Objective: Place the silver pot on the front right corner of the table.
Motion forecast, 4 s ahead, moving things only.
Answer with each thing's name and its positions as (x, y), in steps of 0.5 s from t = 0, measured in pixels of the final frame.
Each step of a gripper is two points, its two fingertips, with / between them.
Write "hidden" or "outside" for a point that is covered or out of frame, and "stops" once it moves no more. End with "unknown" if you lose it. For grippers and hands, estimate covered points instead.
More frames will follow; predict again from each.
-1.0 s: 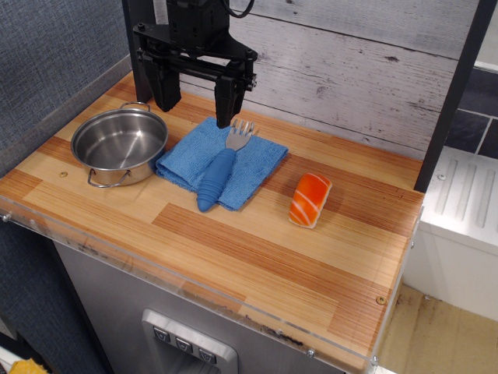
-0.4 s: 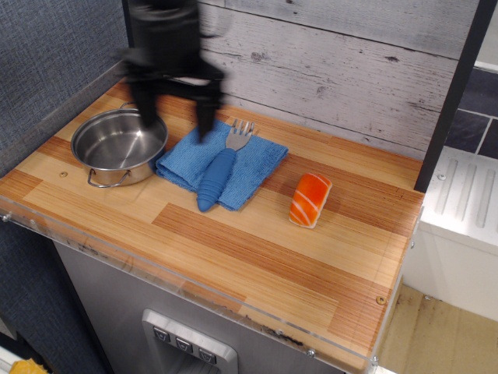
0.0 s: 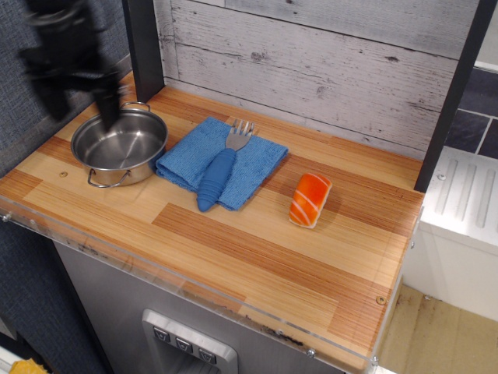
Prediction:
silver pot: (120, 146) (125, 146) (144, 147) (183, 161) (228, 182) (270, 205) (300, 242) (323, 271) (313, 272)
blue folded cloth: (222, 163) (224, 163) (238, 163) (250, 164) stops
blue-handled fork: (223, 166) (225, 166) (240, 168) (252, 169) stops
orange salmon sushi: (310, 200) (310, 200) (310, 200) (310, 200) (310, 200) (313, 199) (326, 195) (336, 191) (336, 191)
black robot gripper: (58, 118)/(109, 129) (59, 143)/(105, 152) (93, 155)/(121, 160) (128, 160)/(143, 163) (169, 169)/(182, 173) (208, 184)/(220, 189) (238, 220)/(250, 225) (255, 236)/(272, 243) (218, 171)/(261, 189)

